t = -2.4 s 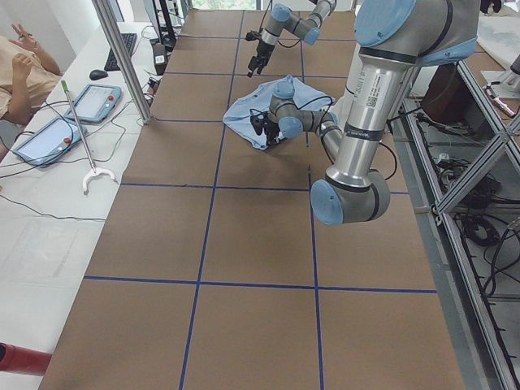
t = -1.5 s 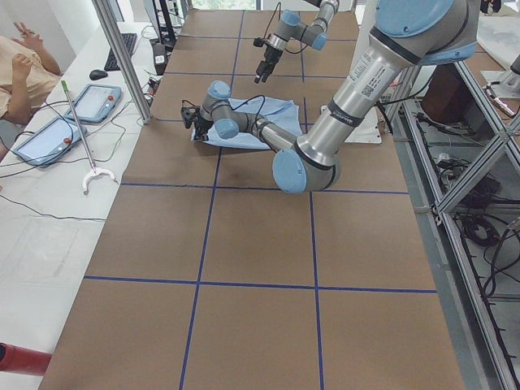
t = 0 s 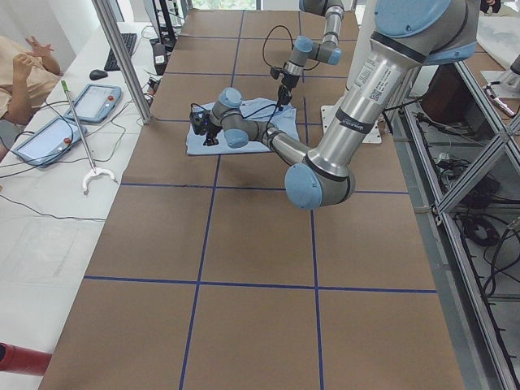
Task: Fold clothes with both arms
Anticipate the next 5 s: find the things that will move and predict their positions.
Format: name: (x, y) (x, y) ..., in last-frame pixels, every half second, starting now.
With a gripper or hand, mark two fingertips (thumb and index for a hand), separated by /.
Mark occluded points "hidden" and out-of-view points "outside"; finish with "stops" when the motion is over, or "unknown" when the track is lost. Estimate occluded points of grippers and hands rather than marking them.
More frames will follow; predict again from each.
hand on the right: (26, 53)/(26, 39) (25, 48)/(32, 41) (24, 46)/(34, 41) (24, 49)/(28, 38) (24, 49)/(27, 36) (23, 47)/(27, 36) (23, 46)/(28, 35) (25, 43)/(34, 33) (27, 39)/(40, 31) (27, 44)/(30, 33) (28, 50)/(24, 38)
robot's left gripper: (205, 145)/(202, 136) (204, 148)/(201, 138) (202, 145)/(199, 136) (202, 142)/(199, 133) (203, 140)/(200, 130) (206, 135)/(203, 126) (207, 134)/(204, 124) (207, 133)/(204, 124) (207, 133)/(204, 123) (210, 129)/(208, 119) (251, 121)/(247, 109)
robot's right gripper: (280, 111)/(278, 107) (279, 111)/(278, 111) (278, 105)/(278, 105) (279, 101)/(279, 101) (281, 100)/(279, 97) (280, 100)/(283, 96) (282, 103)/(287, 100) (283, 104)/(288, 101) (284, 105)/(286, 103) (285, 103)/(286, 102) (290, 102)/(290, 102)

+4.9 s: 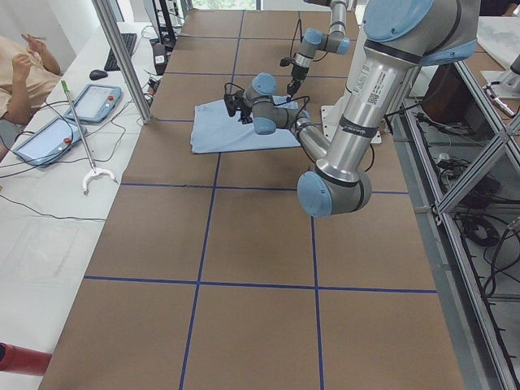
light blue shirt: (246, 125) (249, 125) (249, 124) (249, 124) (249, 124) (249, 124) (250, 124) (251, 123) (257, 120) (257, 118) (248, 119)
hand on the left: (22, 55)/(32, 59) (23, 55)/(34, 60) (24, 55)/(35, 60) (26, 56)/(35, 61) (26, 56)/(35, 61) (24, 54)/(32, 60) (21, 54)/(29, 59) (19, 54)/(27, 59) (17, 54)/(26, 59) (15, 54)/(24, 58) (13, 54)/(22, 56)
hand on the right: (27, 48)/(22, 35) (29, 54)/(31, 45) (30, 56)/(34, 50) (29, 55)/(33, 50) (29, 54)/(33, 51) (29, 54)/(33, 57) (27, 54)/(30, 61) (22, 55)/(24, 60) (21, 54)/(23, 60) (20, 54)/(21, 60) (18, 55)/(18, 61)
robot's left gripper: (237, 121)/(234, 110) (281, 129)/(274, 116) (304, 142)/(296, 131) (306, 148)/(297, 137) (306, 148)/(299, 139) (307, 149)/(300, 141) (306, 148)/(302, 143) (306, 142)/(306, 142) (310, 133)/(310, 132) (296, 120)/(296, 119) (257, 112)/(257, 111)
robot's right gripper: (288, 102)/(288, 102) (293, 102)/(293, 102) (293, 102)/(294, 102) (293, 102)/(294, 102) (293, 102)/(293, 102) (293, 102)/(294, 102) (293, 102)/(294, 102) (295, 100)/(296, 100) (309, 96)/(310, 96) (298, 89)/(298, 89) (267, 88)/(267, 88)

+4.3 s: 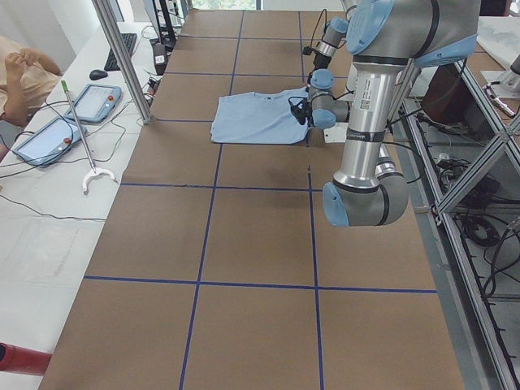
light blue shirt: (261, 118) (252, 119) (243, 120) (239, 120) stops
hand on the right: (20, 54)/(23, 59) (19, 54)/(19, 60) (17, 55)/(16, 61) (17, 55)/(15, 61) stops
robot's left gripper: (309, 125)/(309, 125) (271, 111)/(271, 111) (242, 117)/(242, 116) (222, 127)/(221, 126) (206, 138)/(205, 134) (195, 148)/(194, 131) (196, 149)/(198, 131) (196, 148)/(198, 130) (196, 146)/(198, 129) (197, 147)/(198, 129) (192, 156)/(197, 139)
robot's right gripper: (307, 93)/(307, 92) (281, 87)/(281, 87) (247, 89)/(248, 89) (227, 95)/(228, 95) (217, 99)/(219, 98) (201, 83)/(206, 76) (208, 89)/(214, 83) (227, 105)/(228, 104) (220, 109)/(220, 109) (197, 96)/(197, 96) (195, 65)/(195, 65)

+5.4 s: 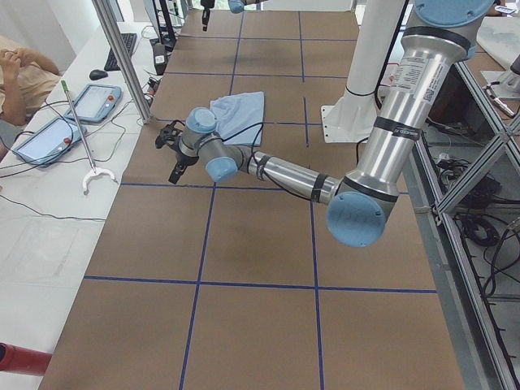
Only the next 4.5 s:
hand on the left: (11, 54)/(19, 58) (6, 57)/(14, 60) (2, 59)/(10, 61) (15, 48)/(23, 49) (21, 42)/(29, 43) (24, 40)/(32, 40) (27, 37)/(34, 38) (29, 36)/(37, 38) (31, 34)/(39, 37) (32, 33)/(41, 37)
robot's left gripper: (174, 182)/(186, 164) (173, 221)/(189, 200) (195, 242)/(210, 218) (215, 253)/(229, 227) (222, 256)/(235, 231) (224, 269)/(235, 242) (221, 260)/(233, 233) (220, 256)/(233, 230) (223, 260)/(235, 233) (225, 267)/(236, 240)
robot's right gripper: (205, 32)/(205, 32) (231, 12)/(231, 8) (241, 2)/outside (245, 1)/outside (250, 2)/outside (260, 4)/outside stops

